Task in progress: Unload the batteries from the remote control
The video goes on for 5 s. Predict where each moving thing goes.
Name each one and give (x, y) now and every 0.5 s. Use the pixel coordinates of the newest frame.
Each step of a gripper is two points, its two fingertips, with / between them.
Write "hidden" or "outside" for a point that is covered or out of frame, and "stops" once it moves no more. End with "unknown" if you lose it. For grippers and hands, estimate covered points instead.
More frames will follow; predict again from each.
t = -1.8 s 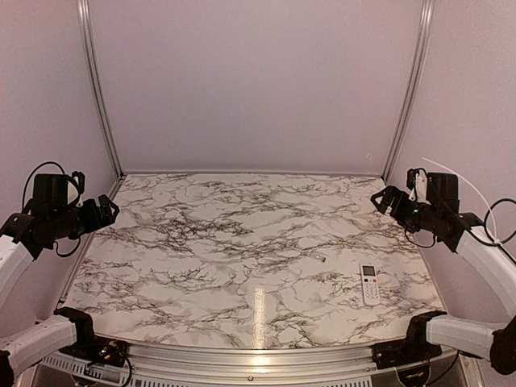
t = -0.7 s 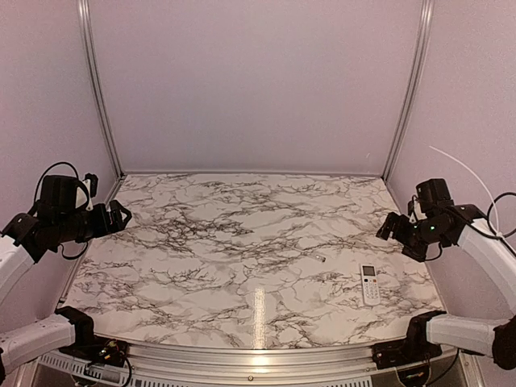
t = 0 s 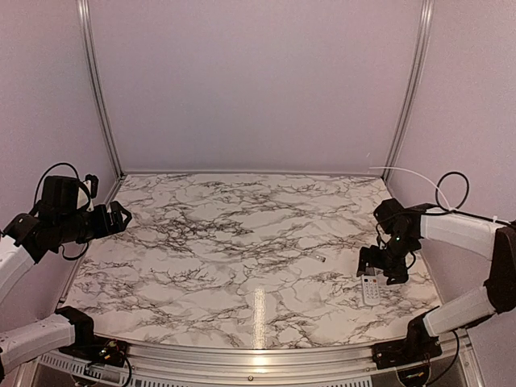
white remote control: (370, 284) (370, 284) (370, 283) (369, 283) (360, 260) (323, 211) (275, 190) (246, 183) (242, 179) stops
robot's left gripper: (103, 225)/(130, 216) (104, 226)/(130, 216) (104, 226)/(131, 217) (104, 226)/(131, 217) (110, 229)/(136, 220) (150, 214)/(162, 202) (186, 193)/(192, 178) (221, 180)/(221, 165) (235, 168)/(233, 154) (241, 163)/(238, 151) (241, 163)/(239, 152)
robot's right gripper: (358, 274)/(388, 282) (361, 287)/(386, 292) (357, 296)/(376, 298) (361, 295)/(375, 297) (354, 273)/(368, 275) (322, 218)/(332, 224) (260, 211)/(269, 217) (242, 198)/(247, 206) (238, 195)/(241, 203) stops

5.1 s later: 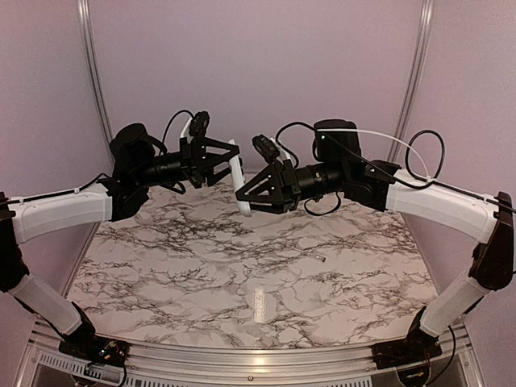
white remote control: (239, 178) (234, 189) (227, 193) (219, 191) (214, 186) (213, 182) (213, 178) (213, 180) (221, 177) (239, 172) (252, 183)
white battery cover: hidden (237, 211) (233, 208) (228, 201) (225, 193) (226, 187) (227, 182) (226, 182) (234, 179) (251, 174) (266, 183)
robot's left gripper: (241, 162)/(238, 152) (232, 174)/(235, 163) (217, 180)/(225, 167) (204, 183)/(212, 167) (198, 187)/(203, 169) (196, 187)/(199, 167) (195, 186)/(197, 166) (196, 187)/(197, 167) (194, 192)/(196, 163) (168, 187)/(173, 149) (168, 162)/(191, 147)
robot's right gripper: (237, 196)/(240, 203) (235, 194)/(246, 203) (233, 189)/(254, 190) (241, 182)/(263, 183) (239, 178)/(256, 178) (225, 190)/(240, 187) (222, 186)/(231, 184) (218, 182)/(226, 180) (220, 182)/(225, 182) (240, 176)/(245, 177) (270, 176)/(273, 179)

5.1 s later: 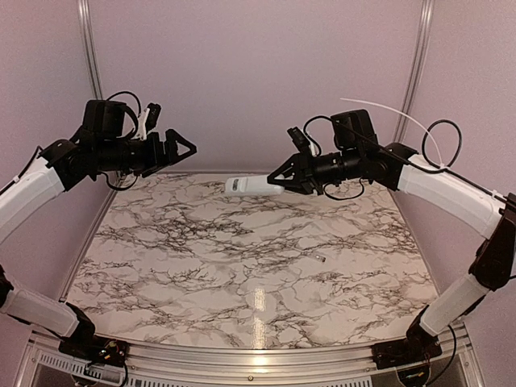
white remote control: (254, 186) (241, 192) (238, 191) (237, 185) (238, 182) (241, 184) (243, 186) (243, 187) (235, 204) (224, 223) (226, 233)
white battery cover: (268, 185) (257, 190) (256, 189) (256, 182) (257, 180) (260, 181) (261, 183) (262, 184) (252, 200) (240, 218) (241, 228)
robot's left gripper: (172, 161)/(196, 150) (191, 150)/(204, 174) (220, 165)/(223, 201) (235, 177)/(235, 208) (238, 174)/(240, 198) (240, 177)/(241, 196) (240, 177)/(242, 196) (242, 180)/(243, 199) (234, 195)/(237, 213) (220, 216)/(224, 233) (221, 227)/(226, 242)
robot's right gripper: (269, 179)/(272, 182) (260, 184)/(262, 189) (259, 183)/(260, 187) (258, 176)/(258, 181) (260, 174)/(259, 179) (261, 176)/(260, 181) (261, 175)/(260, 182) (261, 168)/(260, 189) (259, 154)/(268, 172) (295, 198)/(322, 199) (286, 210)/(309, 214)

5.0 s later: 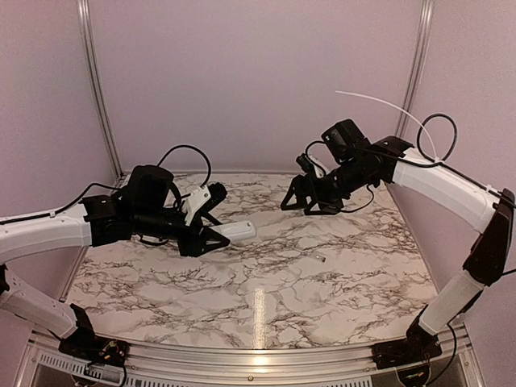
white remote control: (227, 234) (237, 231) (243, 227) (246, 220) (247, 218) (246, 218) (245, 218) (245, 218) (244, 217) (242, 215) (238, 215)
white battery cover: (241, 229) (251, 225) (257, 220) (259, 212) (260, 210) (259, 210) (258, 210) (258, 210) (257, 210) (255, 208) (252, 208)
robot's left gripper: (222, 228)/(228, 242) (232, 225)/(240, 237) (238, 224)/(247, 236) (239, 215)/(250, 226) (239, 214)/(250, 225) (238, 214)/(249, 225) (237, 214)/(248, 225) (237, 215)/(248, 226) (237, 213)/(248, 225) (235, 211)/(245, 224) (232, 213)/(242, 226)
robot's right gripper: (282, 208)/(304, 213) (252, 187)/(272, 198) (251, 190)/(267, 200) (252, 192)/(266, 201) (252, 194)/(266, 202) (252, 195)/(266, 203) (249, 196)/(263, 204) (249, 196)/(263, 204) (249, 196)/(263, 205) (251, 195)/(261, 203) (252, 198)/(258, 204)

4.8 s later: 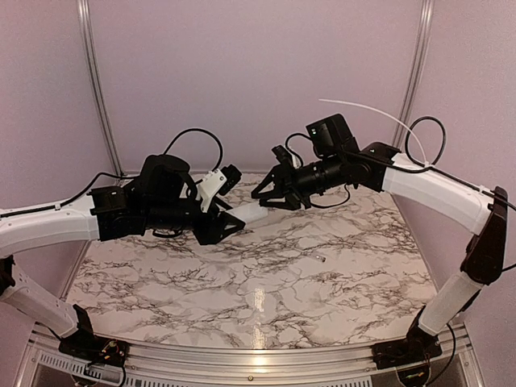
robot's right gripper: (252, 196)/(259, 203) (252, 194)/(257, 200) (252, 193)/(256, 198) (253, 190)/(256, 196) (253, 188)/(255, 194) (249, 187)/(251, 194) (251, 164)/(254, 173) (253, 164)/(263, 176) (256, 180)/(269, 191) (255, 188)/(268, 198) (253, 191)/(267, 200)

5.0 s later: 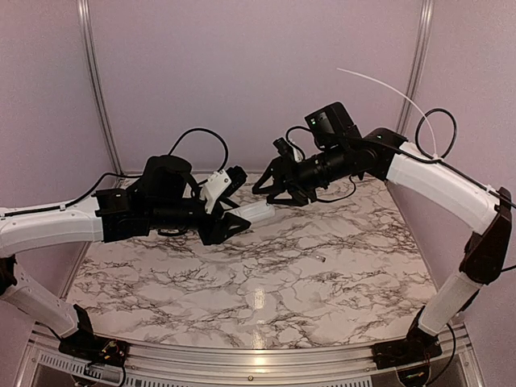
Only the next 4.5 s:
white remote control: (246, 216) (246, 217) (244, 219) (242, 217) (245, 213) (247, 209) (243, 213) (236, 236) (240, 254) (247, 273)
white battery cover: (260, 209) (259, 210) (257, 212) (255, 210) (270, 258) (302, 318) (314, 337) stops
robot's left gripper: (239, 210)/(249, 225) (240, 211)/(249, 225) (237, 214)/(246, 228) (236, 213)/(246, 227) (234, 212)/(244, 226) (240, 203)/(250, 217) (237, 206)/(247, 220) (229, 232)/(238, 247) (235, 250)/(241, 264) (245, 267)/(249, 282)
robot's right gripper: (253, 191)/(267, 200) (254, 194)/(267, 203) (250, 196)/(262, 206) (250, 192)/(261, 204) (247, 181)/(256, 195) (239, 185)/(246, 200) (243, 183)/(253, 198) (271, 177)/(284, 192) (286, 188)/(301, 202) (299, 204)/(317, 216)

